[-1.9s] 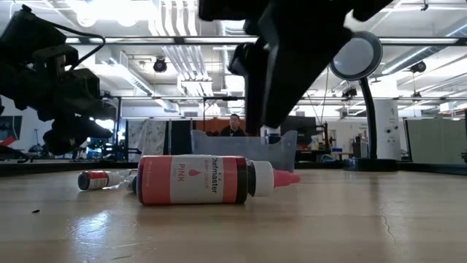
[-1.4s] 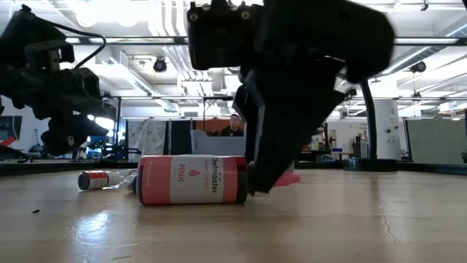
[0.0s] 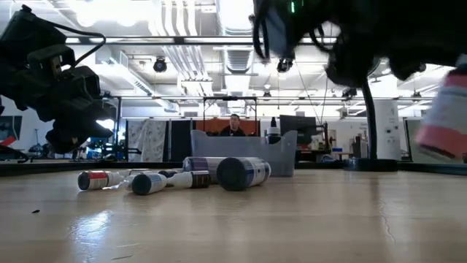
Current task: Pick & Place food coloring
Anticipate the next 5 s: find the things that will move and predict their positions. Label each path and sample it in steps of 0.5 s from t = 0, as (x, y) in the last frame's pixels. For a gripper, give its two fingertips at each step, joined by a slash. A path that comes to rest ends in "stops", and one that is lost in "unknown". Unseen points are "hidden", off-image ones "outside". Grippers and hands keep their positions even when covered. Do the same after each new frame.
robot's right gripper: outside outside outside outside outside/(466, 88) outside outside outside outside outside outside

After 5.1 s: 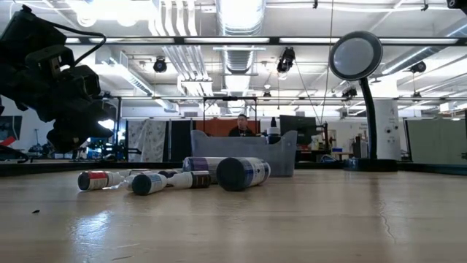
large pink food coloring bottle: hidden hidden hidden (294, 76) (278, 107) (273, 131) (280, 141) stops
robot's right gripper: outside outside outside (298, 54)/(307, 59) (269, 91)/(275, 92) (267, 106)/(273, 106) (276, 118)/(282, 119) (285, 124)/(296, 124) (296, 85)/(304, 89) (293, 130)/(269, 125) (255, 154)/(240, 145)

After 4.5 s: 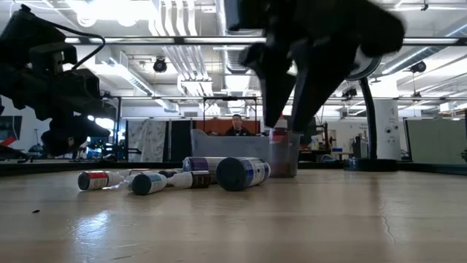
large blue food coloring bottle: (244, 173) (244, 173) (253, 174) (262, 175) stops
robot's right gripper: (293, 130)/(269, 125) (255, 154)/(240, 145) (255, 162)/(242, 157) (280, 140)/(267, 142) (297, 162)/(281, 152) (317, 184)/(291, 175) (313, 140)/(330, 142) (265, 137)/(308, 146) (258, 150)/(294, 158) (264, 173)/(299, 180) (264, 173)/(282, 177)

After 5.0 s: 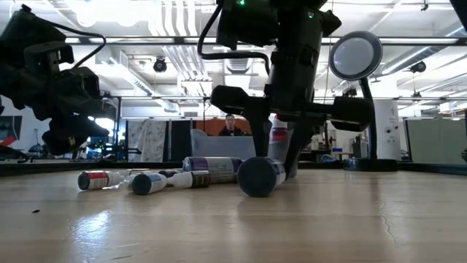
large blue food coloring bottle: (262, 176) (260, 162) (272, 107) (297, 126) (321, 145) (326, 144) stops
robot's right gripper: (264, 173)/(282, 177) (259, 151)/(275, 156) (262, 83)/(277, 89) (296, 110)/(310, 113) (308, 120)/(322, 122) (311, 121)/(331, 124) (312, 107)/(342, 110) (329, 67)/(365, 73) (316, 100)/(351, 105) (315, 115)/(340, 118) (316, 120)/(339, 122)

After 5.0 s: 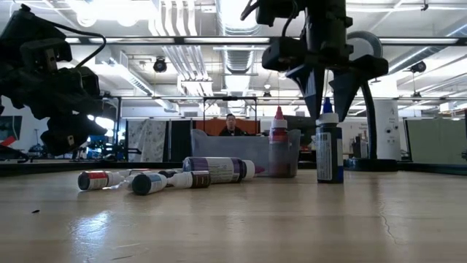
large blue food coloring bottle: (329, 145) (308, 118) (286, 91) (257, 69) (261, 111) (271, 137) (273, 145) (273, 145) (273, 145) hidden hidden
robot's right gripper: (316, 120)/(339, 122) (322, 122)/(337, 124) (305, 103)/(317, 105) (259, 50)/(268, 54) (259, 94)/(267, 96) (271, 119)/(280, 119) (270, 127)/(283, 126) (270, 95)/(283, 95) (265, 92)/(258, 94) (245, 157)/(240, 150) (247, 173)/(242, 166)

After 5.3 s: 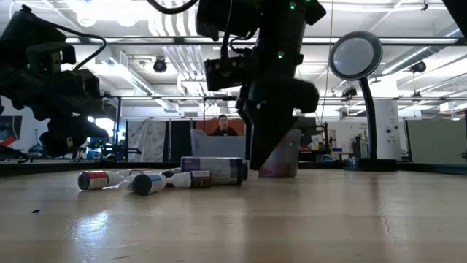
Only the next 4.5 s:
large purple food coloring bottle: (220, 171) (218, 171) (217, 172) (228, 170) (385, 101) hidden hidden hidden hidden hidden
small brown food coloring bottle: (188, 180) (189, 180) (190, 180) (190, 180) (175, 182) (171, 183) stops
robot's right gripper: (254, 169)/(250, 163) (246, 173)/(244, 168) (250, 181)/(253, 177) (254, 180)/(256, 177) (434, 44)/(440, 59) outside outside outside outside outside

